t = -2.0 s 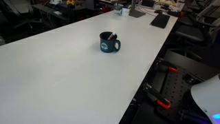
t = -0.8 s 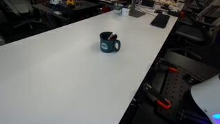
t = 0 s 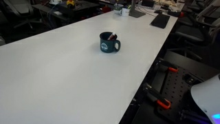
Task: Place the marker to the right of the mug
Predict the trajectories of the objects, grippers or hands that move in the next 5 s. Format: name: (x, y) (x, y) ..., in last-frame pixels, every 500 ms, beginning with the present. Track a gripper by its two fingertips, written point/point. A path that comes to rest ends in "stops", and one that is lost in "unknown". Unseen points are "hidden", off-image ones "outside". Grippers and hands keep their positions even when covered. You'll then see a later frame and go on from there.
gripper: (120, 3)/(113, 3) (122, 10)/(120, 12) (119, 8)/(120, 12) (112, 8)/(118, 12) (109, 11)/(115, 15) (104, 17)/(110, 22) (99, 22)/(104, 28) (101, 27)/(104, 31) (105, 32)/(109, 36) (107, 36)/(110, 39) (108, 36)/(110, 39)

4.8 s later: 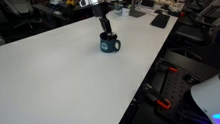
red and white marker: (109, 39) (109, 39) (109, 40) (109, 40) (109, 40) (109, 32) (109, 23) (109, 18) (107, 21) (105, 24) hidden
gripper: (108, 36)/(110, 39) (109, 35)/(111, 38) (111, 36)/(113, 39) (111, 40)/(112, 41) (111, 40)/(112, 41) (112, 34)/(112, 35) (110, 23)/(110, 23) (111, 18)/(110, 19) (111, 21)/(110, 23) (108, 24)/(107, 26) (106, 35)/(104, 37)

